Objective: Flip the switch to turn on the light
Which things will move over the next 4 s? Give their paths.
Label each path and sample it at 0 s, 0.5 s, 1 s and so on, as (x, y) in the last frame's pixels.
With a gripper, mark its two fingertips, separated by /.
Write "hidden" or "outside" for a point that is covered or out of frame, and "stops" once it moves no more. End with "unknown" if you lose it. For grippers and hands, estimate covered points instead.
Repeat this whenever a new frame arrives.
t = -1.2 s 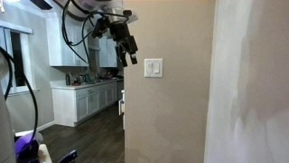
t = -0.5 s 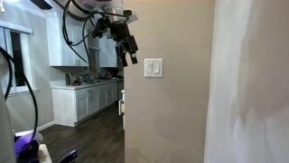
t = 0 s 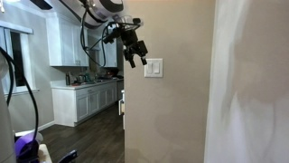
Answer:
black robot gripper: (133, 67)/(145, 64) (142, 71)/(148, 69) (147, 72)/(150, 71) (148, 70)/(150, 69) (148, 68)/(150, 67) (148, 64)/(150, 64) (148, 64)/(150, 63) (148, 65)/(150, 64) (147, 66)/(151, 65)

